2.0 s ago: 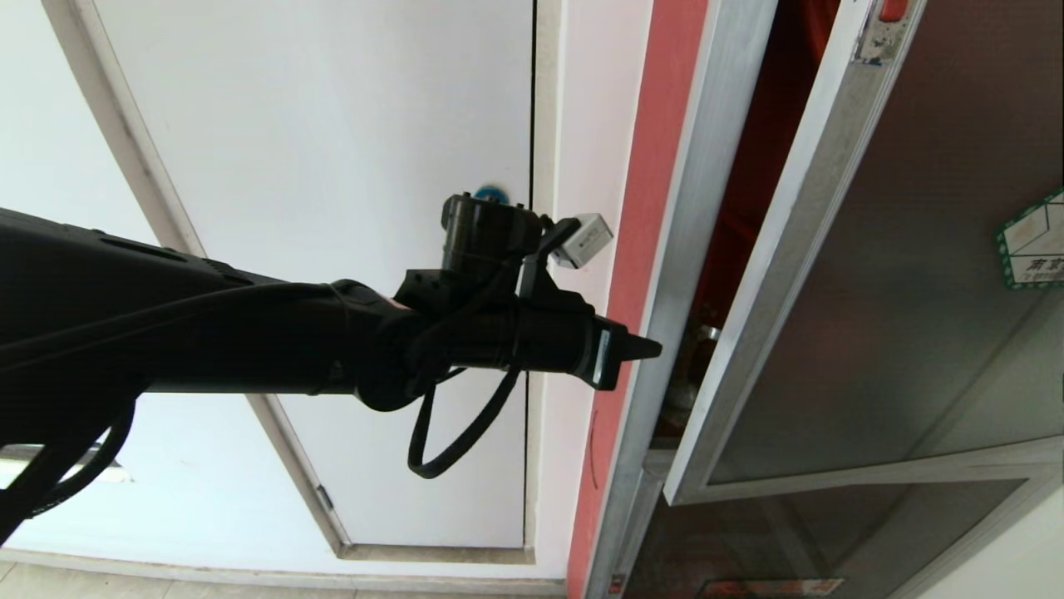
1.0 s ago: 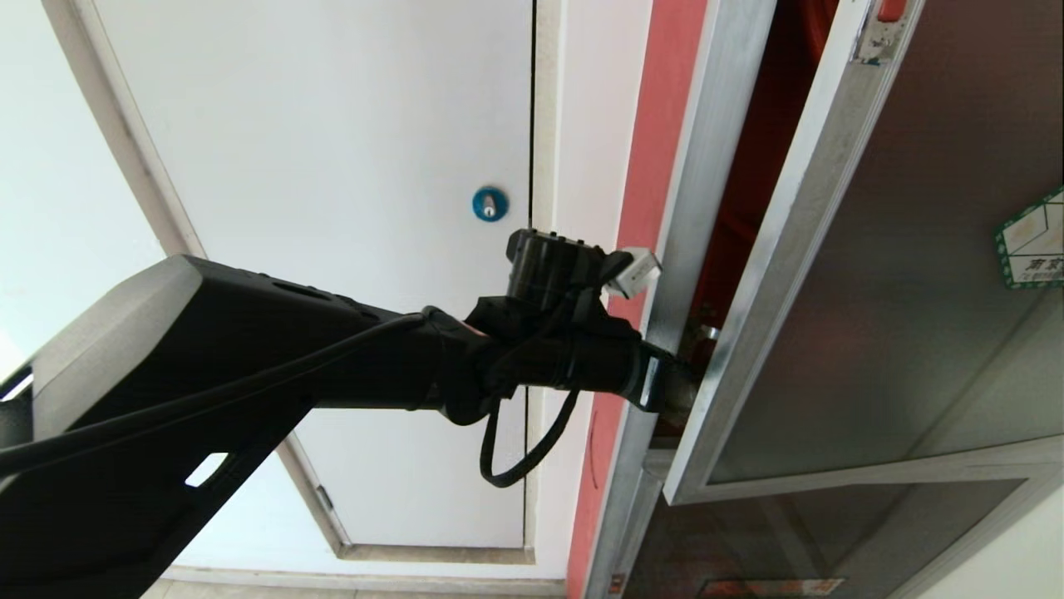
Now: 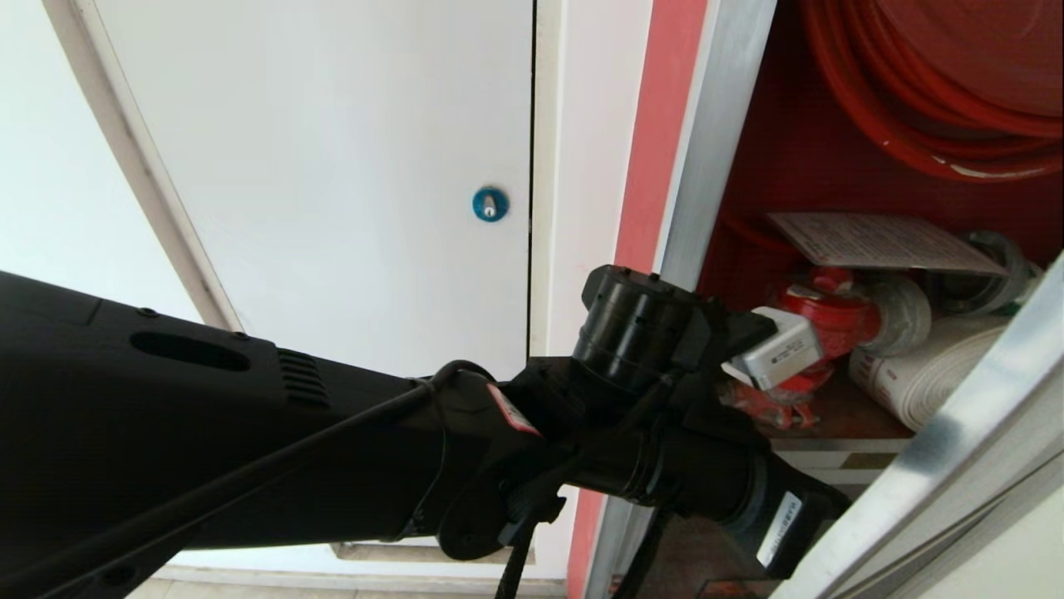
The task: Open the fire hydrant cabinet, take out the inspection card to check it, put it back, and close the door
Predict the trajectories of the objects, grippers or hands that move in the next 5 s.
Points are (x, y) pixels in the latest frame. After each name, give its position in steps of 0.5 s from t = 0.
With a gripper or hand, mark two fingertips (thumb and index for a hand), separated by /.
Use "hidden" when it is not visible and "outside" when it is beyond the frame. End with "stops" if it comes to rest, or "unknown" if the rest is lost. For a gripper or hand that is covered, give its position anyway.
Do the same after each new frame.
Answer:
metal-framed glass cabinet door: (1011, 466) (1030, 536) (1036, 546) stops
robot's left gripper: (867, 508)/(872, 512) (967, 596)/outside outside outside outside (612, 488)/(615, 491) (342, 438)/(344, 441) (53, 476)/(57, 479) outside outside outside

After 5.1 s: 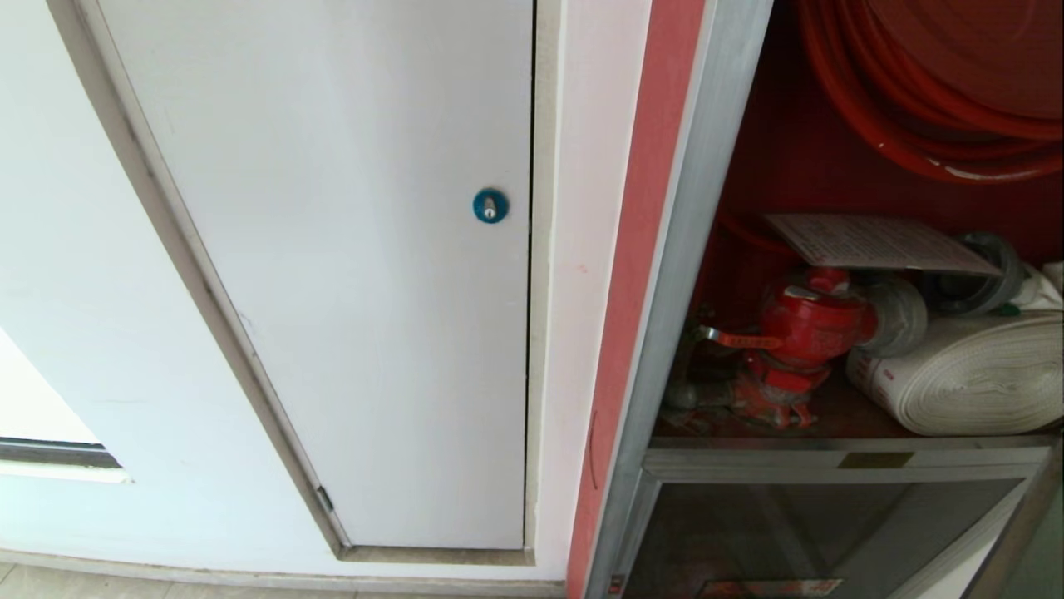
metal-framed glass cabinet door: (1039, 549) (1025, 498) (989, 358) (947, 286) (905, 215) (871, 158) stops
robot's right gripper: outside outside outside outside outside outside outside outside outside outside (880, 300)/(881, 299)

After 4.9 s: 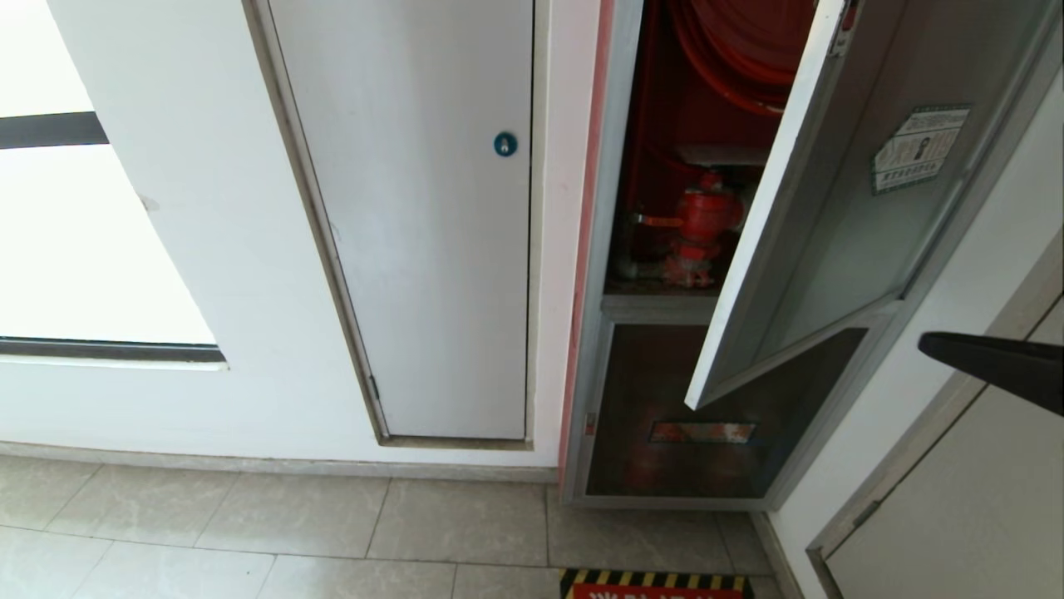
robot's right gripper: (937, 340)/(939, 339) (764, 230)/(765, 229) (726, 191)/(728, 191) (713, 180)/(716, 179) (708, 171)/(710, 170) (696, 156)/(699, 156) (703, 156)/(706, 155) (711, 152)/(713, 152) (720, 150)/(722, 150) (733, 150)/(735, 150) (753, 152)/(755, 152)

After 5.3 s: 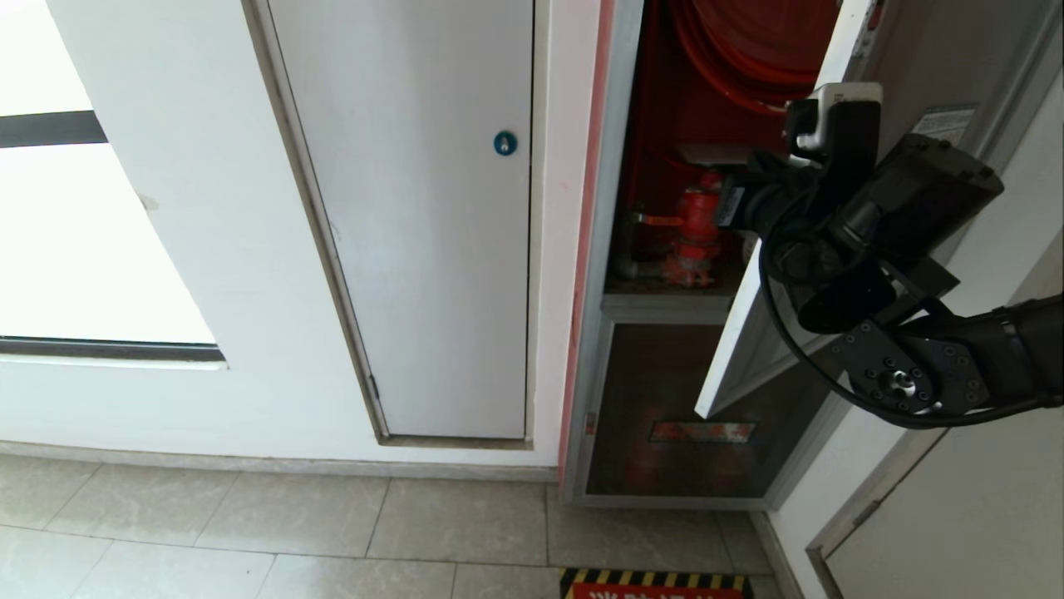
metal-framed glass cabinet door: (888, 161) (900, 166) (924, 174) (947, 183) (969, 193) (984, 214) (998, 235) (1008, 252) (1014, 265) (1020, 277) (1025, 282)
robot's right gripper: (768, 157)/(770, 157) (788, 151)/(791, 151) (825, 150)/(828, 150) (872, 152)/(874, 152) (921, 154)/(923, 154) (966, 170)/(969, 170) (1020, 178)/(1023, 178) (1062, 193)/outside outside outside outside

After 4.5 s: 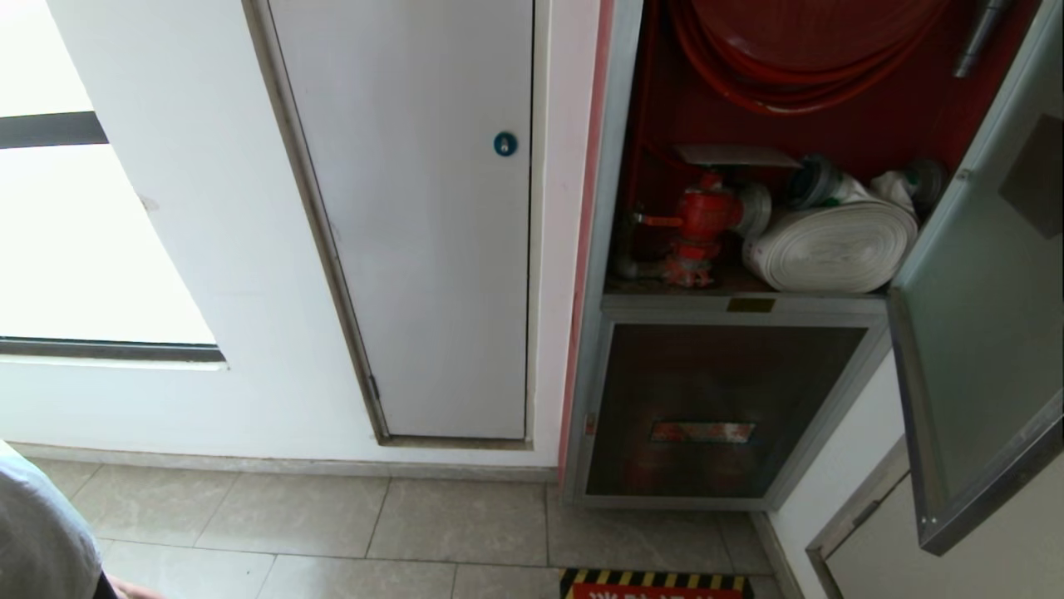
hand on the right: outside outside outside outside outside outside outside outside (223, 541)/(234, 547) (297, 516)/(307, 522) (371, 491)/(381, 498)

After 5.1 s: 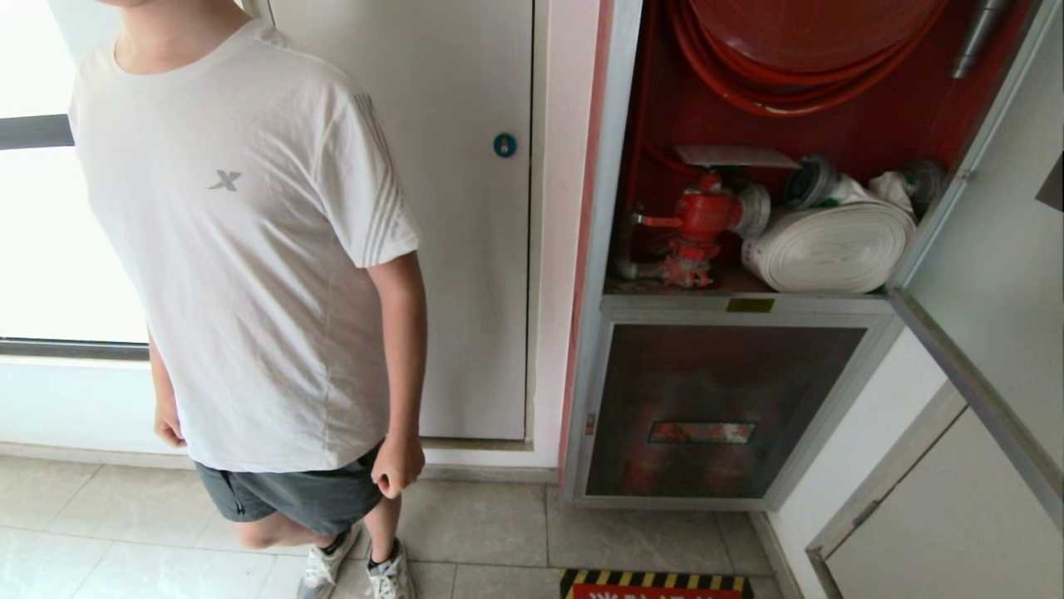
metal-framed glass cabinet door: (1039, 271) (1039, 271) (1039, 271) (1039, 271) (1039, 271) (1039, 271) (1039, 271) (1039, 271) (1039, 271) (1044, 286) (1050, 304)
hand on the left: (180, 443)/(173, 443) (176, 431)/(170, 431) (172, 419)/(167, 419) (170, 413)/(164, 413) (161, 421)/(152, 418) (144, 423)/(135, 423) outside outside outside outside outside
hand on the right: (381, 488)/(391, 494) (371, 483)/(381, 486) (361, 479)/(371, 478) (349, 477)/(359, 473) (349, 478)/(359, 473) (349, 479)/(358, 476) (305, 453)/(314, 450) (241, 413)/(250, 408) (176, 373)/(185, 367) outside outside

